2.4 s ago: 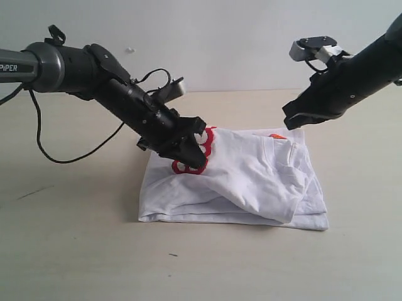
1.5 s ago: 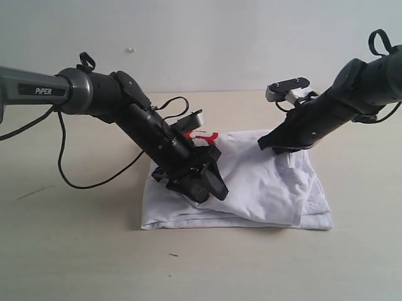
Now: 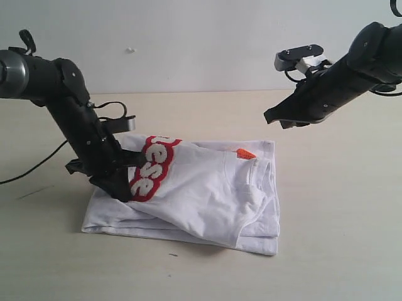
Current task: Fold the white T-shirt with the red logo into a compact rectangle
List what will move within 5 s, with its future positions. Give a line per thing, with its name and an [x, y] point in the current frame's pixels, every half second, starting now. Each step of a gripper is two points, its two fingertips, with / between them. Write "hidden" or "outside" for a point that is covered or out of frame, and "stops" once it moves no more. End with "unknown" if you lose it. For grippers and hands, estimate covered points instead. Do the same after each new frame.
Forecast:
robot's left gripper: [127, 201]/[127, 201] [141, 180]/[153, 177] [125, 150]/[137, 146] [122, 138]/[134, 134] [110, 122]/[122, 117] [46, 45]/[47, 45] outside outside outside outside outside
robot's right gripper: [282, 123]/[282, 123] [270, 150]/[270, 150] [256, 177]/[256, 177] [258, 154]/[258, 154] [259, 116]/[259, 116] [282, 19]/[282, 19] outside outside outside stops

